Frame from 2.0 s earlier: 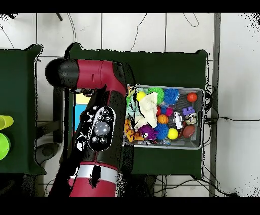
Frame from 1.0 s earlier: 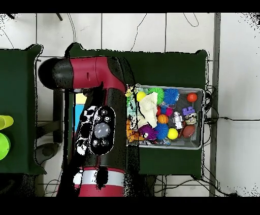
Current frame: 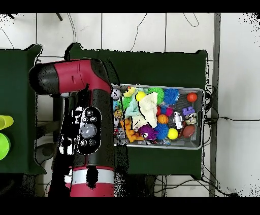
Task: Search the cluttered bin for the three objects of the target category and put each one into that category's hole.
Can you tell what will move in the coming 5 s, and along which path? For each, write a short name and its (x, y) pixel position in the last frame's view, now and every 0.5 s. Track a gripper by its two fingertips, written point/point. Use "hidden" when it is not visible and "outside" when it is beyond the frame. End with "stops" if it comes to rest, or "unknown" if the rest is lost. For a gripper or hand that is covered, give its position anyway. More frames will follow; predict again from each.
gripper: (86, 79)/(87, 79) (85, 79)/(86, 79) (87, 80)/(87, 81) (94, 89)/(95, 90) (100, 98)/(100, 98) (99, 95)/(99, 95) (90, 90)/(90, 90) (89, 92)/(89, 92) (88, 92)/(89, 92) (89, 92)/(89, 92) (91, 89)/(91, 89)

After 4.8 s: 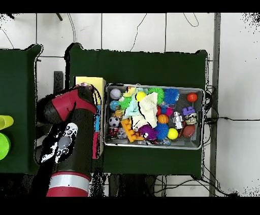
gripper: (90, 90)/(90, 90) (93, 89)/(93, 89) (94, 88)/(95, 88) (96, 88)/(96, 88) (95, 93)/(95, 93) (93, 95)/(93, 95) (93, 94)/(93, 94) (94, 91)/(95, 91) (95, 89)/(96, 89) (96, 89)/(96, 89) (94, 89)/(97, 90)

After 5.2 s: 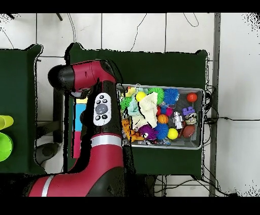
green plastic bowl: (2, 147) (2, 147) (2, 147) (2, 147) (2, 147) (2, 147) (4, 145) (6, 144) (5, 146) (4, 154) (0, 157)
gripper: (94, 89)/(97, 90) (94, 89)/(97, 90) (96, 90)/(96, 90) (96, 89)/(96, 89) (95, 90)/(95, 90) (95, 90)/(95, 90) (95, 90)/(95, 90) (87, 89)/(94, 91) (88, 89)/(94, 91) (89, 90)/(93, 91) (91, 89)/(91, 89)

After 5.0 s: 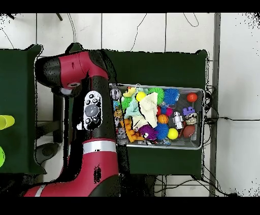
gripper: (91, 89)/(91, 89) (89, 85)/(89, 85) (88, 82)/(88, 82) (86, 73)/(86, 73) (86, 69)/(86, 69) (94, 75)/(94, 75) (99, 82)/(99, 82) (99, 83)/(99, 83) (98, 83)/(98, 83) (91, 83)/(91, 83) (89, 82)/(89, 82)

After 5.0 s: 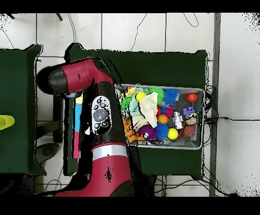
gripper: (89, 82)/(89, 82) (89, 83)/(89, 83) (91, 85)/(91, 85) (94, 95)/(94, 95) (93, 92)/(93, 92) (93, 88)/(93, 88) (93, 91)/(93, 91) (90, 95)/(90, 95) (88, 85)/(88, 85) (85, 75)/(85, 75) (84, 66)/(84, 66)

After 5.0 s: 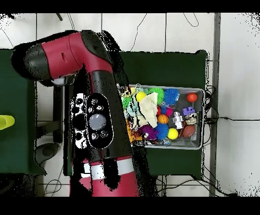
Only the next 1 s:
gripper: (84, 67)/(84, 67) (94, 60)/(94, 60) (103, 56)/(103, 56)

